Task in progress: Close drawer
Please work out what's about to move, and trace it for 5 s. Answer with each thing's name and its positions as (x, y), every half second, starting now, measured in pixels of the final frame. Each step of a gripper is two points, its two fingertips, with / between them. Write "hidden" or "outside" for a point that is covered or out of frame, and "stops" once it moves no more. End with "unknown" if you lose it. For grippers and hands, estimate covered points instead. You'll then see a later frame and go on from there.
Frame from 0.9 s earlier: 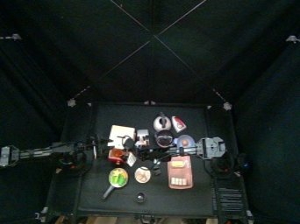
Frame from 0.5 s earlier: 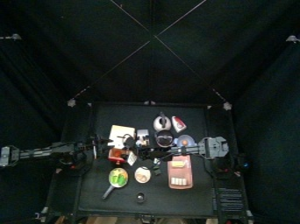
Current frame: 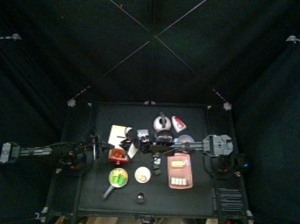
wooden drawer with red front: (119, 155) (119, 155) (119, 155) (119, 154) (119, 153) (119, 150) (121, 146) (122, 144) stops
robot's left gripper: (114, 144)/(114, 147) (113, 160)/(113, 162) (113, 164)/(113, 166) (113, 163)/(113, 165) (113, 158)/(114, 160) (114, 154)/(115, 156) (116, 148)/(117, 150) (119, 145)/(120, 146) stops
robot's right gripper: (119, 148)/(123, 142) (120, 139)/(122, 136) (126, 119)/(128, 117) (126, 122)/(128, 120) (127, 124)/(129, 122) (127, 124)/(129, 123) (127, 125)/(129, 123) (128, 124)/(130, 123) (125, 124)/(127, 123) (122, 124)/(123, 122) (122, 123)/(124, 122)

